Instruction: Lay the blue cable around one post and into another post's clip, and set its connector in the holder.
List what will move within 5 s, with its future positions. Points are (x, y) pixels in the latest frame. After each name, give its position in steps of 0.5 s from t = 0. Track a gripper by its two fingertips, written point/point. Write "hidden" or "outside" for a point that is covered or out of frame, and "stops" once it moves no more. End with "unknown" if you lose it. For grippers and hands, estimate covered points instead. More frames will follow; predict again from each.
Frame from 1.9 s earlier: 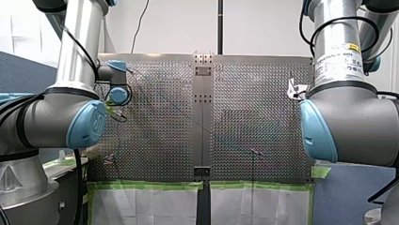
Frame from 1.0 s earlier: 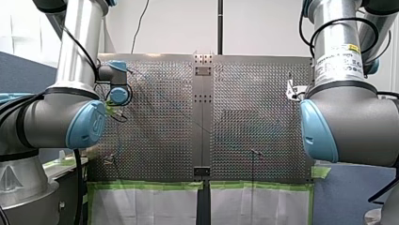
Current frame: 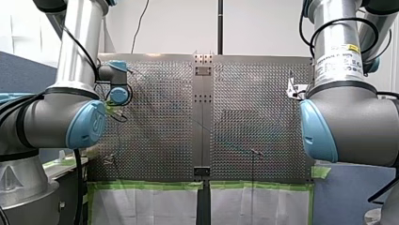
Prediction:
left gripper: (123, 95)/(125, 95) (123, 95)/(125, 95) (123, 95)/(125, 95) (123, 95)/(125, 95) (123, 95)/(125, 95) (123, 95)/(125, 95) (123, 94)/(125, 94) (124, 91)/(126, 91) (124, 89)/(127, 89) (125, 87)/(128, 86) (125, 76)/(127, 75)

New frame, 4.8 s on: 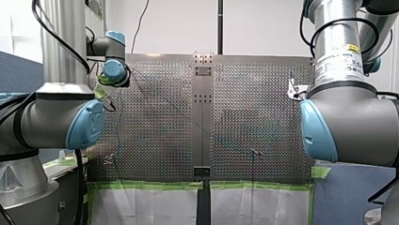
left gripper: (126, 85)/(128, 84) (123, 63)/(125, 62) (125, 59)/(127, 58) (127, 57)/(129, 56) (127, 65)/(129, 65) (124, 72)/(127, 71) (122, 76)/(125, 75) (121, 75)/(124, 75) stops

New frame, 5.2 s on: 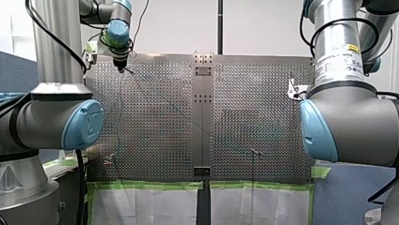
left gripper: (120, 73)/(122, 72) (120, 73)/(123, 72) (137, 86)/(139, 85) (152, 107)/(154, 101) (165, 132)/(168, 121) (163, 155)/(166, 143) (156, 169)/(159, 155) (153, 173)/(156, 156) (156, 169)/(158, 152) (160, 161)/(160, 146) (163, 153)/(161, 138)

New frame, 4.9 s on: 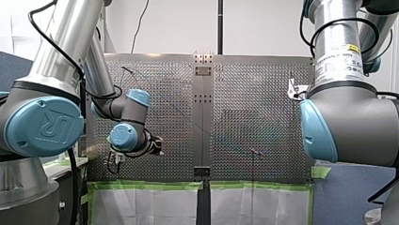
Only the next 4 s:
left gripper: (163, 154)/(161, 139) (164, 146)/(161, 132) (165, 140)/(163, 126) stops

